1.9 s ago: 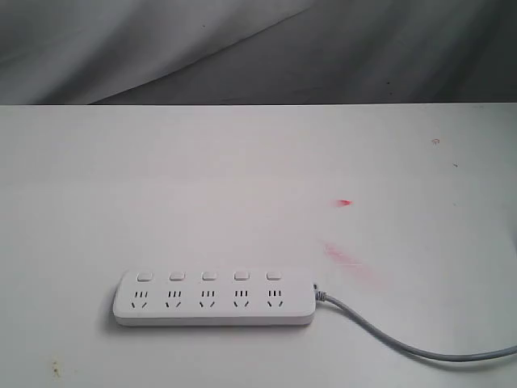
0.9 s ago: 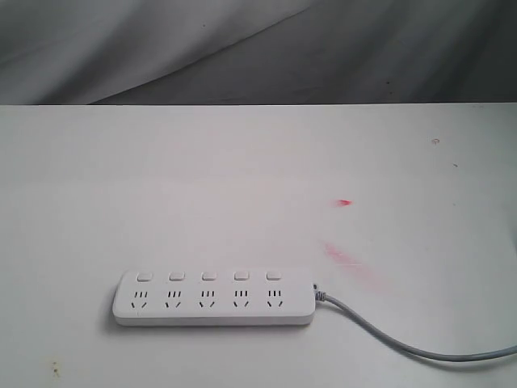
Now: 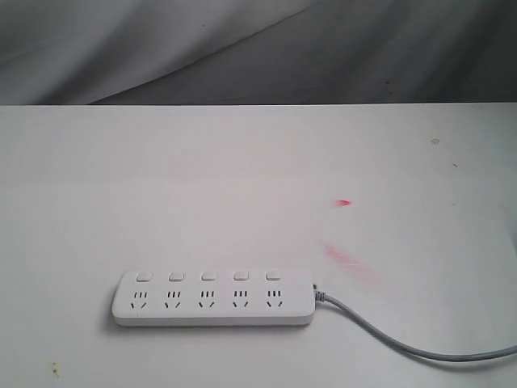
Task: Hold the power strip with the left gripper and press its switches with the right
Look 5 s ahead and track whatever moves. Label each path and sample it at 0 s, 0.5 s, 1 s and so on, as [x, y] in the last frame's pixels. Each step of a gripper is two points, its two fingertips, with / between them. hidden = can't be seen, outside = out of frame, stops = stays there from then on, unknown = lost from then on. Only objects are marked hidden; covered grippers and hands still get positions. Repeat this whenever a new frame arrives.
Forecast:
robot's left gripper: outside outside outside outside [82, 217]/[68, 265] [126, 255]/[115, 304] [135, 251]/[130, 295] [134, 263]/[128, 308] [133, 267]/[127, 306] [132, 267]/[127, 306] [130, 270]/[122, 310]

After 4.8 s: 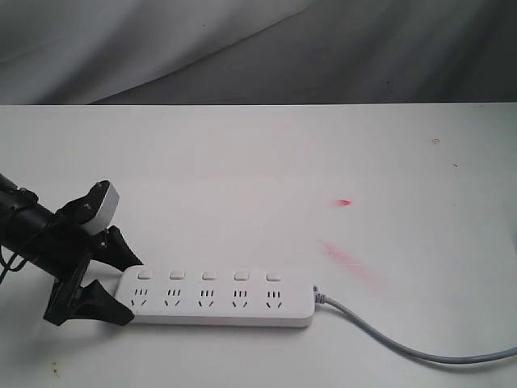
robot's right gripper: outside outside outside [292, 119]/[292, 119] [206, 219]/[214, 202] [153, 242]/[168, 209] [128, 267]/[142, 233] [132, 269]/[146, 235] [136, 270]/[150, 237] [140, 273]/[155, 240] [140, 274]/[157, 242]

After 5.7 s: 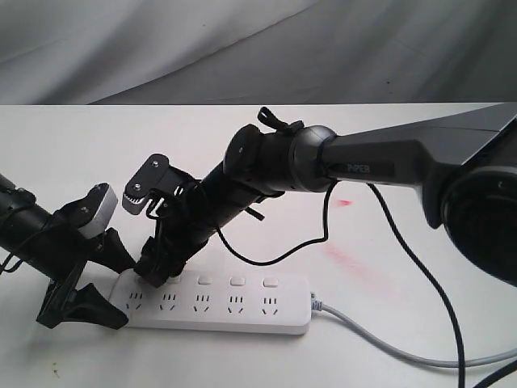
robot's right gripper: [150, 282]/[168, 250] [138, 255]/[154, 220] [154, 253]/[171, 221] [164, 268]/[175, 234] [168, 276]/[179, 243] [179, 281]/[192, 248] [170, 248]/[181, 212] [195, 261]/[206, 227] [198, 272]/[208, 237] [202, 273]/[212, 239] [205, 280]/[216, 246]

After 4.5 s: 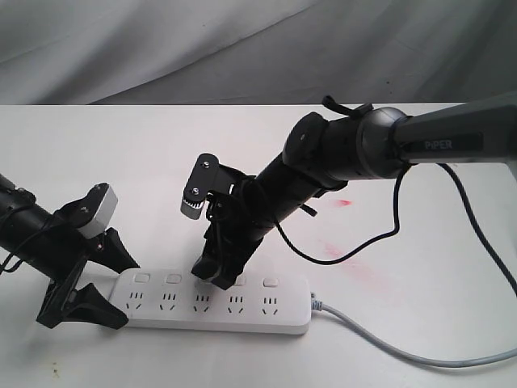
robot's right gripper: [202, 273]/[212, 239] [205, 280]/[216, 246] [212, 283]/[223, 248] [200, 281]/[211, 245] [223, 256]/[233, 219] [226, 268]/[237, 231] [231, 279]/[242, 244] [241, 279]/[254, 244] [237, 241]/[251, 204] [258, 265]/[272, 229] [261, 277]/[274, 242]

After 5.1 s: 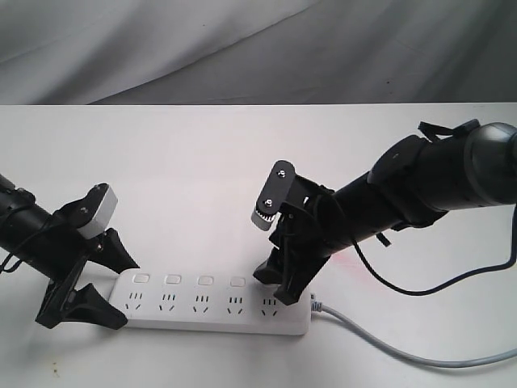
robot's right gripper: [261, 276]/[275, 241] [271, 278]/[286, 244] [267, 284]/[284, 252] [284, 173]/[311, 140] outside outside outside outside outside outside outside

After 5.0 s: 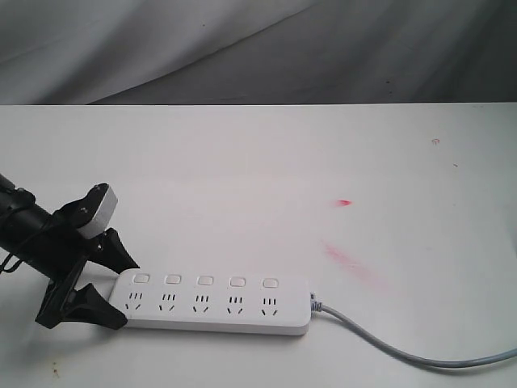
robot's left gripper: [129, 272]/[120, 313] [129, 272]/[120, 313] [129, 272]/[120, 313] [129, 272]/[120, 313] [129, 272]/[120, 313] [123, 239]/[126, 288] [39, 56]/[45, 66] outside outside outside outside

